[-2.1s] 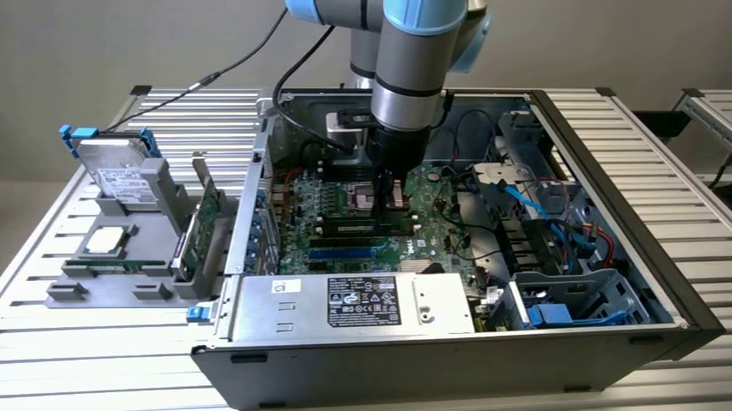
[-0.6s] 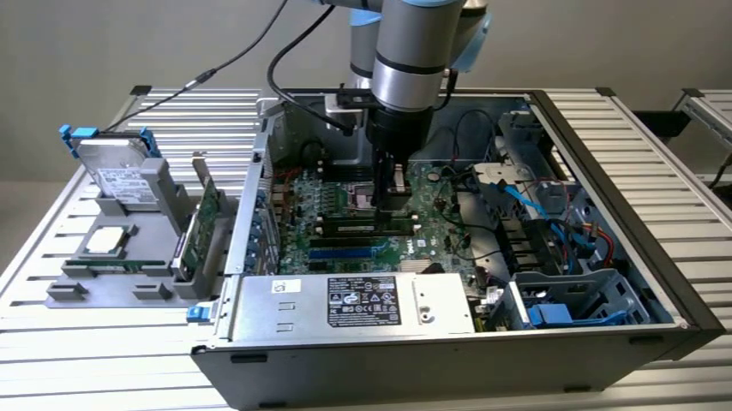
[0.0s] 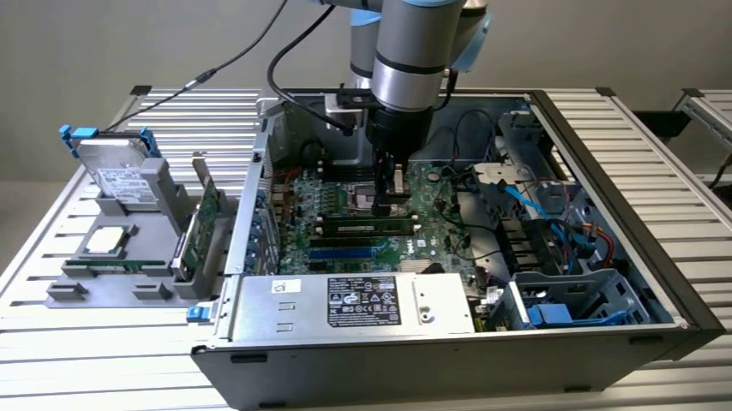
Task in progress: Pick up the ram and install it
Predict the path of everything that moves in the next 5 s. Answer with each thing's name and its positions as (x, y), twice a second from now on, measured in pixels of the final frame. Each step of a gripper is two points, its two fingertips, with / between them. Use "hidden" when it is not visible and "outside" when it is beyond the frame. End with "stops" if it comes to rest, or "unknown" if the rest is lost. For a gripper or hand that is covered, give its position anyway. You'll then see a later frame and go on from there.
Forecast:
gripper: (380, 212)/(380, 212) (380, 212)/(380, 212) (380, 212)/(380, 212) (380, 212)/(380, 212) (385, 212)/(385, 212) (393, 212)/(394, 212) (393, 213)/(393, 213) stops

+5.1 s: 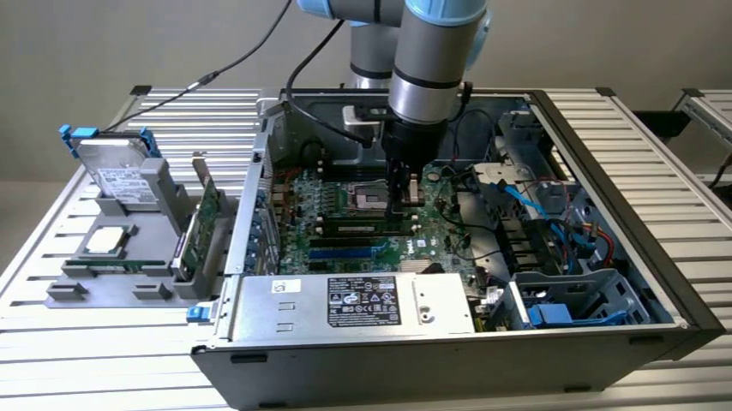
gripper: (392, 219)/(392, 219) (392, 220)/(392, 220) (392, 216)/(392, 216) (387, 211)/(387, 211) (378, 211)/(378, 211) (367, 211)/(367, 211) (358, 211)/(358, 211) (357, 212)/(357, 213) stops

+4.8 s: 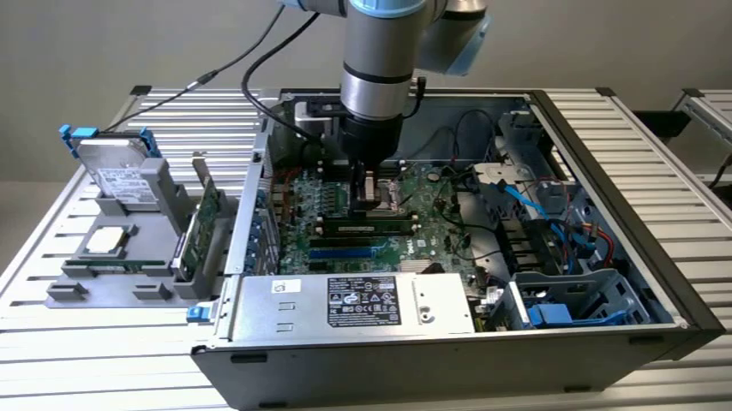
gripper: (356, 217)/(356, 217) (356, 219)/(356, 219) (356, 220)/(356, 220) (356, 220)/(356, 220) (356, 221)/(356, 221) (356, 221)/(356, 221) (356, 215)/(356, 215) (361, 210)/(361, 210) (370, 209)/(370, 209) (379, 209)/(379, 209) (379, 209)/(379, 209)

